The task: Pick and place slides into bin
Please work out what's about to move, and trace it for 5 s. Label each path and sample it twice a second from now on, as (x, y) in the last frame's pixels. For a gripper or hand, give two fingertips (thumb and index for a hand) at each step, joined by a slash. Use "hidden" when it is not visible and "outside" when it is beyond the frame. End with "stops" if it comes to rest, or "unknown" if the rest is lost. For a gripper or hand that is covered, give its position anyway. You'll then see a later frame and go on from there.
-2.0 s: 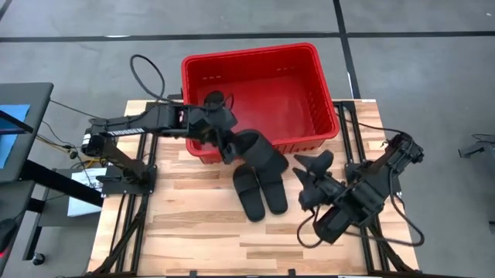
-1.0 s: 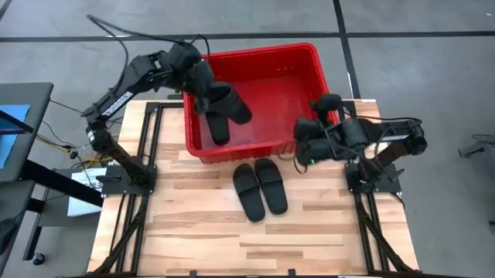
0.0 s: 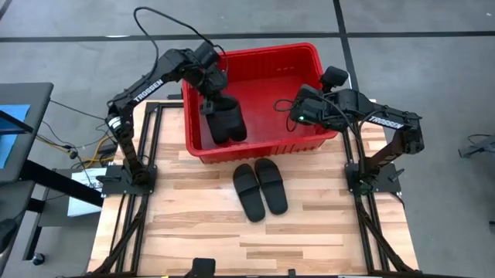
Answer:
hand on the left: outside (179, 276)/(186, 271) (187, 271)/(196, 263) (194, 265)/(204, 256) (194, 261)/(206, 249) (195, 259)/(206, 245) (197, 257)/(207, 240) (202, 252)/(210, 234) stops
robot's left gripper: (222, 100)/(222, 102) (227, 103)/(227, 104) (232, 97)/(232, 99) (230, 95)/(230, 96) (231, 91)/(230, 93) (230, 88)/(229, 92) (230, 86)/(229, 93) stops

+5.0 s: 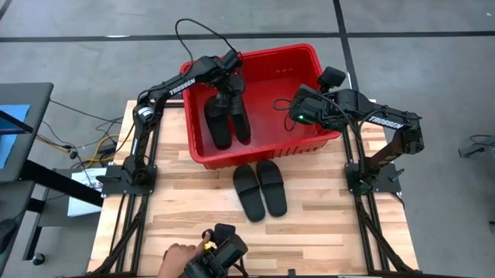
hand on the left: (200, 252)/(207, 234) (200, 251)/(208, 233) (199, 251)/(206, 232) (198, 252)/(203, 232) (194, 257)/(200, 238) (190, 265)/(199, 246) outside outside outside outside outside
robot's left gripper: (230, 85)/(228, 96) (231, 85)/(231, 96) (228, 83)/(228, 94) (227, 79)/(227, 90) (223, 81)/(224, 92) (230, 73)/(234, 84) (221, 66)/(225, 78) (204, 104)/(204, 117) (196, 144)/(190, 158) (208, 164)/(201, 178) (215, 162)/(208, 176)
robot's right gripper: (309, 91)/(317, 77) (309, 91)/(317, 77) (309, 91)/(317, 77) (309, 91)/(317, 77) (309, 91)/(317, 77) (306, 94)/(315, 80) (298, 108)/(308, 95) (294, 138)/(303, 123) (269, 188)/(277, 172) (267, 199)/(275, 183) (298, 195)/(300, 181)

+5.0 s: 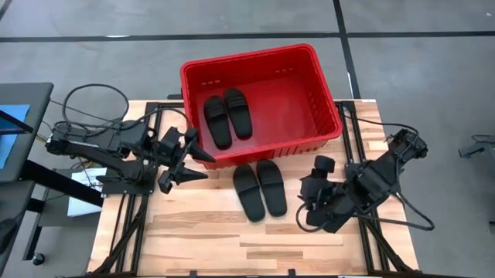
black slide sandal: (271, 188) (271, 188) (271, 188) (271, 188) (271, 188) (274, 190) (280, 194) (286, 198) (283, 184) (277, 166) (274, 145)
robot's left gripper: (215, 162)/(208, 176) (215, 159)/(207, 174) (214, 157)/(205, 172) (208, 160)/(198, 175) (207, 163)/(198, 177) (208, 164)/(199, 178) (209, 165)/(200, 180) (208, 169)/(199, 183) stops
robot's right gripper: (298, 195)/(300, 181) (293, 211)/(293, 198) (283, 220)/(282, 208) (278, 223)/(277, 212) (278, 219)/(276, 209) (277, 214)/(276, 212) (277, 214)/(277, 213) (290, 222)/(290, 221) (299, 236)/(299, 235) (277, 227)/(277, 227) (280, 170)/(280, 170)

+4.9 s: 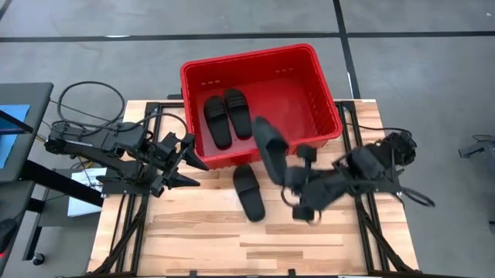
black slide sandal: (272, 152) (282, 117) (292, 82) (292, 87) (290, 95) (286, 104) stops
robot's left gripper: (209, 171)/(200, 185) (208, 171)/(200, 185) (195, 157)/(186, 173) (189, 140)/(183, 157) (189, 136)/(185, 152) stops
robot's right gripper: (280, 183)/(280, 182) (280, 129)/(280, 129) (292, 104)/(292, 104) (297, 111)/(297, 111) (296, 110)/(296, 110) (292, 120)/(292, 120) (292, 122)/(292, 116) (293, 125)/(292, 115) (296, 118)/(294, 107) (299, 92)/(299, 78) (281, 83)/(284, 67)

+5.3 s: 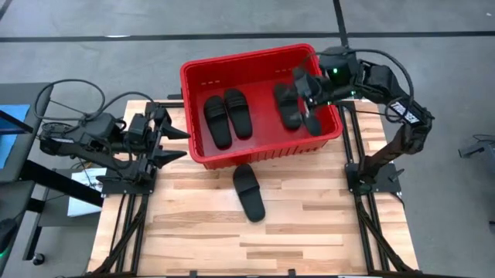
robot's left gripper: (191, 137)/(187, 153) (192, 138)/(188, 154) (192, 138)/(188, 154) (192, 141)/(188, 157) (192, 144)/(187, 159) (193, 145)/(188, 160) (193, 146)/(188, 161) (193, 147)/(188, 161) stops
robot's right gripper: (277, 121)/(274, 105) (272, 157)/(266, 141) (265, 177)/(260, 164) (263, 185)/(261, 174) (264, 207)/(262, 194) (259, 216)/(255, 204) (257, 224)/(253, 212) (257, 232)/(253, 220) (255, 228)/(252, 216) (251, 217)/(251, 216) (253, 218)/(253, 218)

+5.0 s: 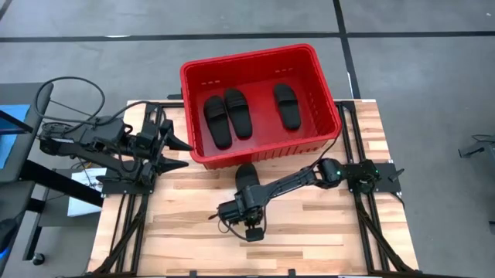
black slide sandal: (249, 192) (248, 193) (256, 209) (264, 219) (265, 208) (261, 167) (267, 113) (276, 81) (274, 80) (271, 90) (267, 101)
robot's left gripper: (193, 150)/(189, 164) (193, 150)/(189, 163) (194, 152)/(189, 165) (195, 156)/(192, 169) (198, 155)/(196, 168) (209, 166)/(209, 176) (211, 162)/(211, 174) (202, 138)/(200, 151) (162, 109)/(162, 124) (156, 105)/(156, 120) (156, 106)/(156, 120)
robot's right gripper: (253, 218)/(253, 218) (253, 220)/(253, 220) (268, 239)/(268, 239) (276, 244)/(276, 244) (281, 234)/(281, 234) (280, 195)/(280, 195) (276, 136)/(276, 136) (282, 98)/(282, 98) (279, 94)/(279, 94) (269, 104)/(269, 104) (269, 112)/(269, 112)

